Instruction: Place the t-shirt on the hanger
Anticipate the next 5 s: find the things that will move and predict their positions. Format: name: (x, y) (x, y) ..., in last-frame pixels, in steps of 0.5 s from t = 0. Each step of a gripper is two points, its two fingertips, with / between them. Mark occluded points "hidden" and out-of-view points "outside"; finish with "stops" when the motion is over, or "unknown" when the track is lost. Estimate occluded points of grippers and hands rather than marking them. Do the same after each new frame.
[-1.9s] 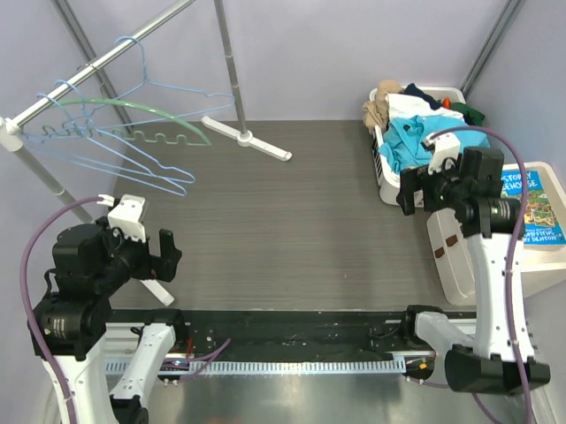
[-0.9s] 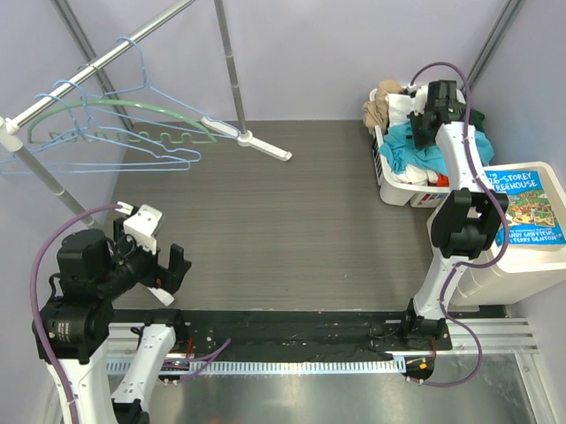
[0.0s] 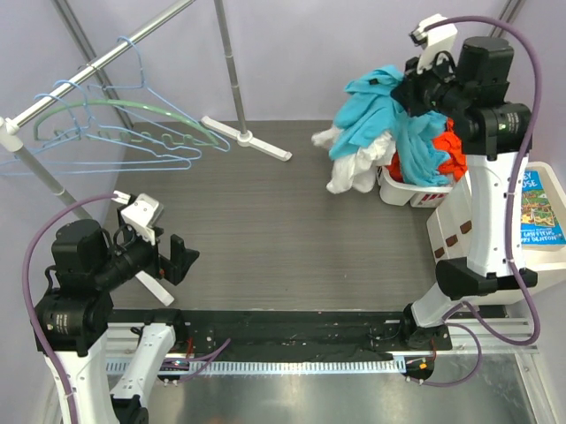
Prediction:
white t-shirt: (358, 159) (387, 160) (413, 162) (414, 164) (415, 165) (412, 165) (424, 133) (430, 109) (424, 134) (418, 150) (417, 152)
turquoise garment: (394, 122) (415, 120) (434, 120) (443, 129) (451, 137) (451, 142) (455, 142) (459, 141) (453, 146) (449, 150) (455, 150)
orange garment: (433, 155) (412, 149) (394, 144) stops
robot's right gripper: (397, 91)/(399, 90) (464, 56)/(466, 55) (448, 88)/(449, 88) (449, 116)/(484, 116) (437, 117)/(467, 112) (410, 162)/(439, 161) (439, 121)/(440, 121) (484, 33)/(485, 33) (454, 131)/(458, 133) (415, 123)/(446, 121) (407, 141)/(439, 130)

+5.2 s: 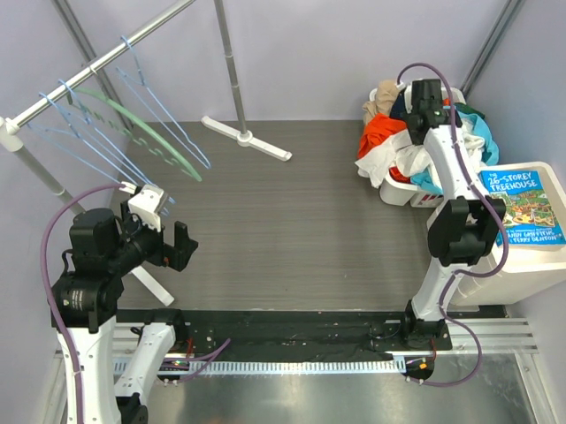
white t-shirt: (417, 153) (444, 119) (457, 83) (404, 91) (349, 145) (295, 209) (284, 221) (283, 221) (289, 216) (301, 207) (312, 198)
robot's left gripper: (164, 227)/(198, 241) (165, 226)/(198, 240) (164, 225)/(198, 239) (174, 222)/(205, 238) (183, 223)/(211, 246) (188, 238)/(206, 270) (190, 250)/(206, 281) (186, 248)/(203, 279) (205, 243)/(217, 271) (258, 238)/(265, 264) (279, 247)/(279, 247)
robot's right gripper: (426, 139)/(430, 138) (488, 64)/(489, 64) outside outside (362, 63)/(364, 63) (335, 212)/(357, 208) (301, 241)/(313, 226) (308, 241)/(309, 240) (351, 146)/(351, 145) (349, 126)/(350, 126) (355, 128)/(355, 128)

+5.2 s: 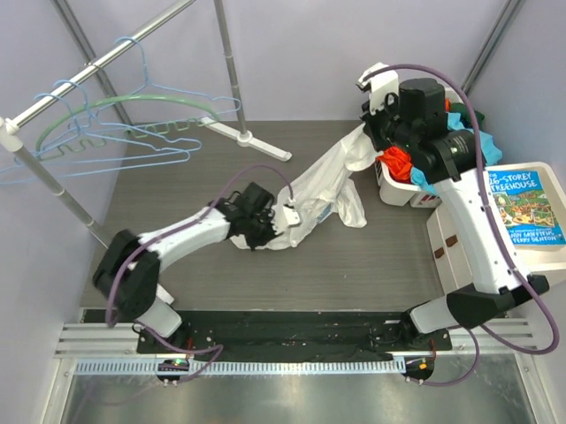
white t-shirt: (317, 194) (320, 204) (323, 214) (310, 229) (297, 243) (296, 244) (296, 244) (300, 242) stops
light blue wire hanger: (154, 100) (155, 103) (156, 107) (153, 109) (150, 111) (153, 111) (154, 111) (157, 111) stops
robot's left gripper: (265, 242)/(265, 242) (201, 174)/(201, 174) (196, 194)/(196, 194) (198, 214)/(198, 214) (213, 276)/(213, 276) (221, 264)/(224, 283) (231, 271)/(232, 286) (241, 241)/(245, 262) (219, 166)/(251, 188) (164, 124)/(206, 114) (155, 119)/(186, 101)
robot's right gripper: (368, 127)/(369, 127) (437, 86)/(439, 86) (408, 121)/(409, 120) (391, 163)/(392, 162) (377, 255)/(378, 254) (359, 253)/(372, 232) (347, 264)/(352, 249) (352, 246)/(366, 222) (354, 195)/(381, 170) (356, 193)/(387, 172) (357, 193)/(388, 172)

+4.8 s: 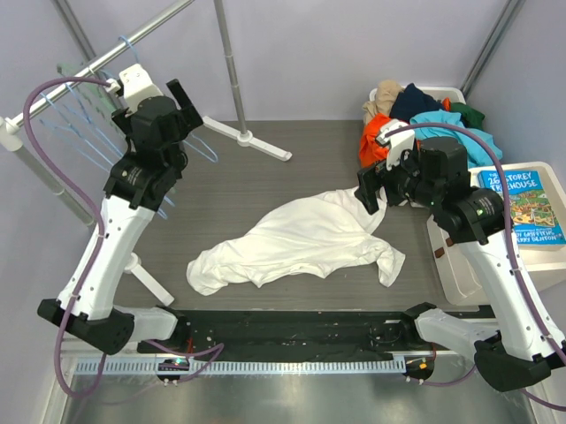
light blue wire hanger: (159, 110) (164, 105) (175, 96) (202, 104) (248, 153) (281, 171) (276, 180) (275, 190) (321, 234) (331, 250) (326, 258)
robot's left gripper: (150, 122)/(184, 104) (167, 114)/(189, 101) (184, 97)/(184, 97) (196, 93)/(196, 93) (247, 160)/(247, 160) (272, 187)/(272, 187) (280, 196)/(280, 196) (254, 199)/(281, 218) (251, 222)/(263, 259) (285, 242)/(287, 264) (278, 269)/(278, 269)
robot's right gripper: (356, 193)/(387, 172) (358, 195)/(389, 174) (358, 198)/(389, 177) (357, 198)/(387, 177) (339, 171)/(368, 161) (303, 140)/(325, 140) (301, 137)/(309, 137) (316, 151)/(317, 151) (320, 208)/(321, 207) (321, 230)/(321, 229) (329, 266)/(330, 227)

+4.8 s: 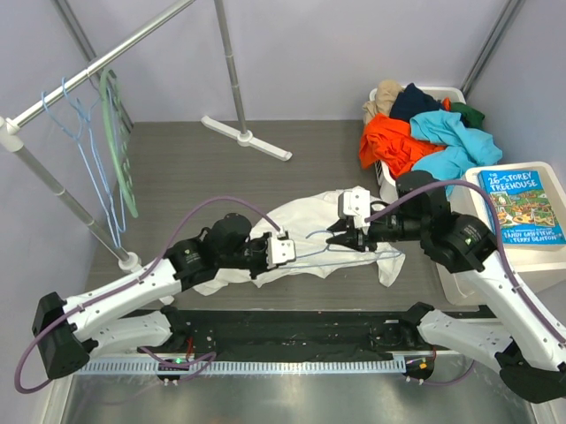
light blue wire hanger: (329, 254) (322, 262) (318, 264) (311, 272) (310, 270) (308, 267) (301, 264) (296, 256) (293, 253) stops
robot's left gripper: (286, 262)/(286, 262) (278, 268)/(278, 269) (277, 265)/(278, 271) (251, 267)/(249, 288) (256, 276)/(252, 294) (260, 276)/(259, 279) (266, 266)/(266, 266) (275, 252)/(275, 252) (261, 243)/(260, 265) (264, 256)/(264, 261) (278, 257)/(278, 257)
robot's right gripper: (326, 240)/(327, 229) (326, 270)/(326, 236) (313, 260)/(313, 258) (331, 271)/(331, 270) (330, 269)/(329, 267) (325, 266)/(325, 265) (316, 263)/(315, 262) (292, 253)/(292, 251) (288, 251)/(288, 250) (285, 255)/(285, 253) (277, 255)/(277, 251)

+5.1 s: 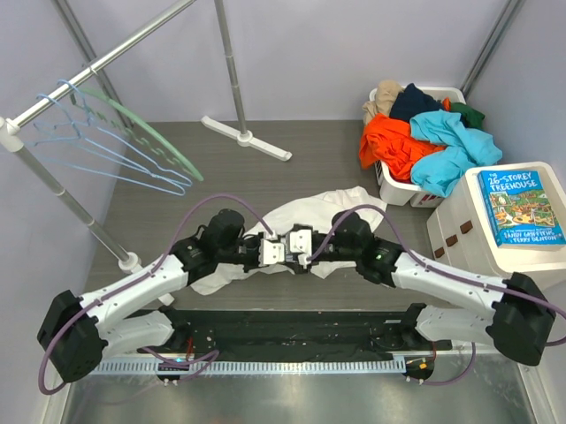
white t-shirt: (296, 238) (296, 238) (293, 239) (291, 238) (294, 238) (296, 237) (294, 236) (289, 234) (288, 236) (291, 241) (311, 241)
light blue wire hanger: (292, 251) (290, 243) (288, 231) (286, 228) (283, 220) (280, 233) (285, 223) (289, 217) (288, 218) (293, 215) (302, 216)
robot's left gripper: (279, 257)/(279, 258) (273, 248)/(273, 249) (273, 239)/(273, 239) (273, 237)/(274, 237) (269, 225)/(269, 225) (262, 244)/(262, 244) (270, 229)/(271, 229) (281, 222)/(281, 223) (279, 220)/(279, 221) (277, 219)/(278, 221) (248, 219)/(249, 221)
robot's right gripper: (279, 260)/(279, 237) (317, 240)/(335, 222) (319, 251)/(333, 242) (310, 257)/(324, 246) (335, 228)/(335, 228) (342, 224)/(343, 224) (337, 215)/(337, 215) (318, 201)/(324, 191) (318, 225)/(328, 196) (302, 216)/(302, 215) (318, 213)/(319, 212)

